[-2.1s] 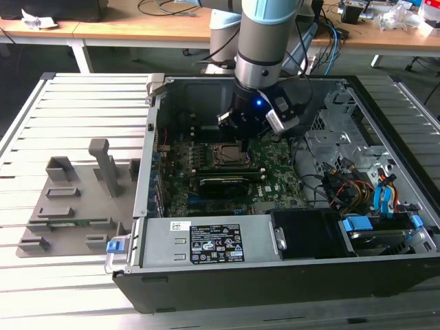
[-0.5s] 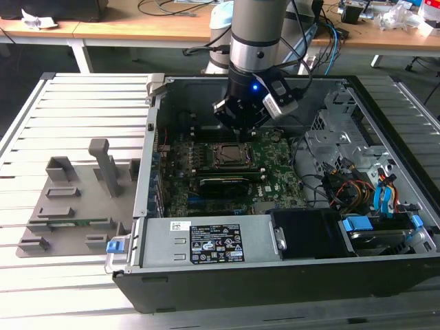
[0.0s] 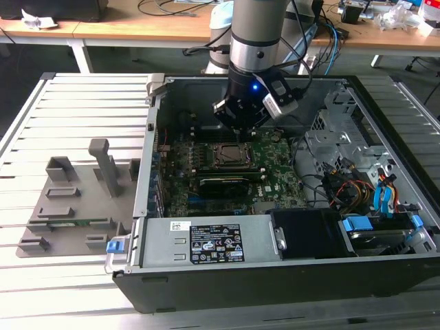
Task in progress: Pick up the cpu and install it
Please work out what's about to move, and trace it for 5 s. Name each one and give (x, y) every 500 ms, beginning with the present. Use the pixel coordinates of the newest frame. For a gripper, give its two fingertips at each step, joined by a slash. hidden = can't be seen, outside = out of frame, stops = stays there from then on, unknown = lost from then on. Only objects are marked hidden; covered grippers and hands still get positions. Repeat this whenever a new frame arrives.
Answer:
thin metal CPU socket lever: (240, 151) (240, 151) (240, 151) (240, 151) (240, 151) (239, 152) (236, 154) (235, 155) (233, 158) (231, 160) (230, 161)
gripper: (241, 143)/(241, 143) (241, 143)/(241, 144) (242, 147)/(242, 147) (243, 152)/(242, 152) (244, 157)/(243, 157) (241, 159)/(241, 159) (239, 160)/(239, 160) (237, 163)/(237, 163) (235, 166)/(235, 166) (230, 166)/(230, 166) (229, 168)/(229, 168)

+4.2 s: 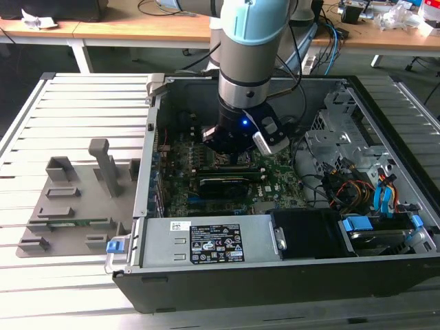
gripper: (232, 165)/(232, 165) (230, 167)/(230, 167) (228, 168)/(227, 168) (225, 171)/(225, 171) (220, 172)/(220, 172) (213, 171)/(212, 171) (212, 169)/(212, 169) (212, 168)/(212, 168) (212, 168)/(212, 168) (212, 164)/(212, 164) (215, 163)/(215, 163)

